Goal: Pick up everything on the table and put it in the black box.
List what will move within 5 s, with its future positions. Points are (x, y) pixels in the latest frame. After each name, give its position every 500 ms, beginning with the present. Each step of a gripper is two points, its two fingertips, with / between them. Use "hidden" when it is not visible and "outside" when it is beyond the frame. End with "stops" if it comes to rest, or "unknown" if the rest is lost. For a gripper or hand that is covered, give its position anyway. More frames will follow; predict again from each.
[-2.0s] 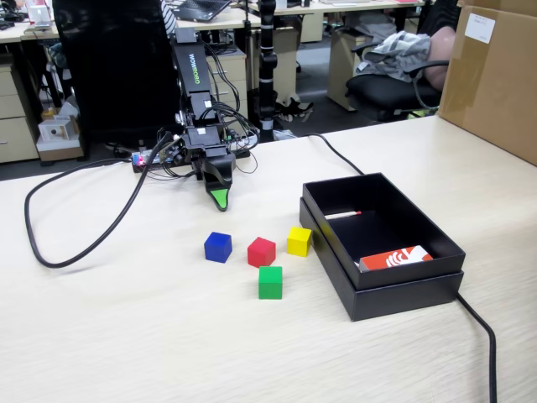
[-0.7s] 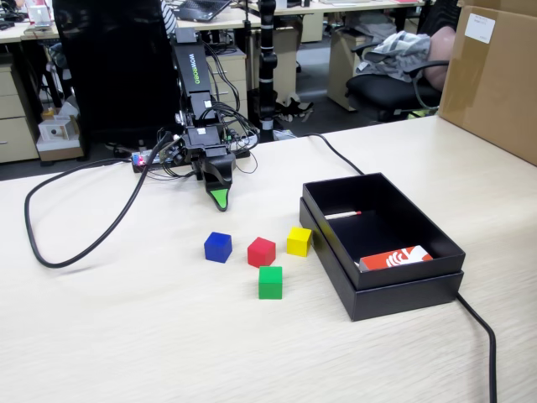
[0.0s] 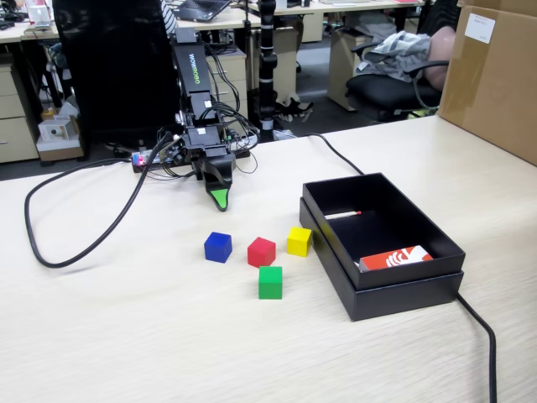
blue cube: (218, 247) (218, 247) (218, 247) (218, 247) (218, 247) (242, 224) (271, 194) (300, 165) (327, 184) (352, 216) (368, 234)
black and green gripper: (223, 209)/(224, 186) (223, 209)/(224, 186) (223, 209)/(224, 186) (224, 209)/(227, 186) (220, 203)/(222, 192) (241, 190)/(248, 186) (269, 176)/(282, 177) (297, 162)/(315, 168) (286, 170)/(305, 178) (264, 184)/(284, 193) (252, 208)/(274, 222)

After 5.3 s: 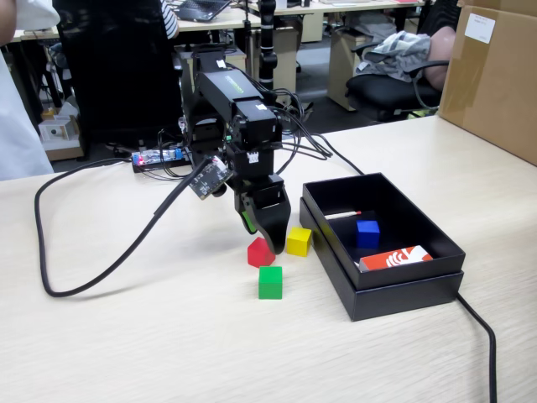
red cube: (261, 252) (253, 251) (291, 242) (329, 233) (342, 234) (339, 241) stops
green cube: (270, 282) (270, 282) (270, 282) (270, 282) (270, 282) (270, 282) (276, 269) (290, 235) (317, 220) (352, 218) (366, 217)
black and green gripper: (253, 233)/(278, 253) (254, 247)/(265, 262) (290, 233)/(309, 242) (326, 220)/(352, 221) (307, 205)/(330, 205) (265, 213)/(279, 220) (265, 252)/(280, 267) (280, 238)/(293, 245) (301, 220)/(316, 224) (326, 201)/(348, 202) (327, 206)/(344, 209)

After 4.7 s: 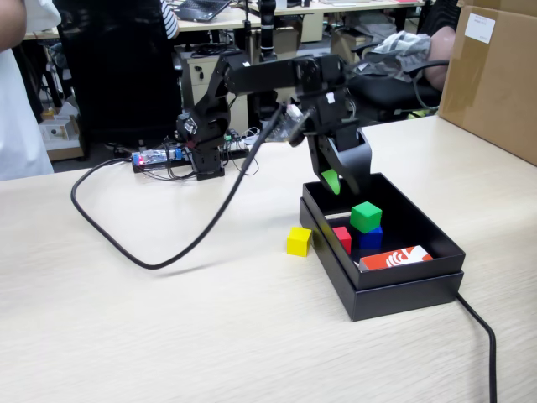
yellow cube: (299, 242) (299, 242) (299, 242) (302, 209) (327, 193) (344, 216) (346, 221) stops
black and green gripper: (336, 193)/(360, 193) (320, 214)/(333, 220) (304, 236)/(307, 248) (296, 213)/(298, 224) (315, 197)/(324, 206) (324, 207)/(349, 218) (259, 145)/(270, 132) (234, 167)/(239, 149) (225, 207)/(229, 187) stops

